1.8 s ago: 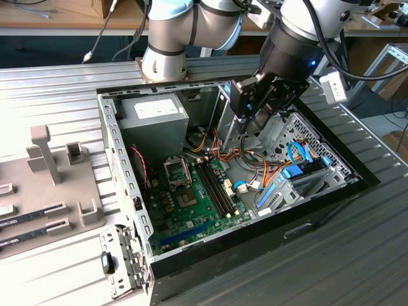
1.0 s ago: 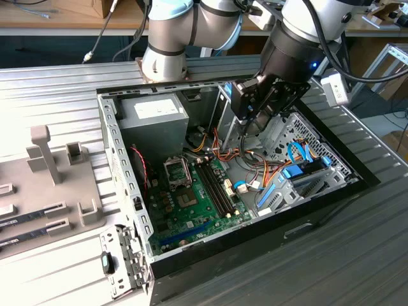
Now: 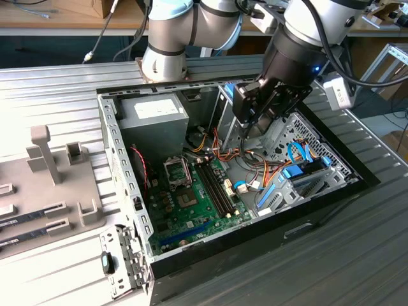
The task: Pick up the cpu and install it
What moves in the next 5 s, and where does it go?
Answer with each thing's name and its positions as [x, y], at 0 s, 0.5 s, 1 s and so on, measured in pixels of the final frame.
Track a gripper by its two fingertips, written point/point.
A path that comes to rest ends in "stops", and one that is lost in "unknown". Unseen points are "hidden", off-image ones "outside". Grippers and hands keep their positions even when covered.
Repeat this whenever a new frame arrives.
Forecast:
gripper: [259, 131]/[241, 134] [259, 132]/[242, 135] [260, 133]/[243, 137] [261, 135]/[244, 139] [263, 139]/[246, 143] [263, 140]/[246, 144] [263, 141]/[246, 145] [259, 142]/[242, 146] [257, 142]/[239, 146] stops

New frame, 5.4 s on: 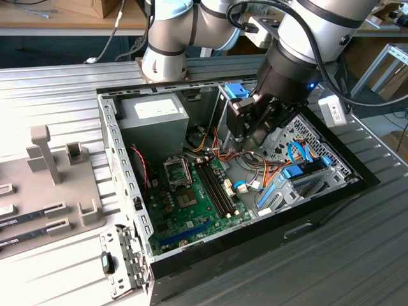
gripper: [254, 143]/[236, 147] [253, 144]/[236, 148] [253, 145]/[235, 149] [252, 146]/[235, 150] [252, 146]/[234, 151] [251, 147]/[234, 152] [251, 148]/[233, 152] stops

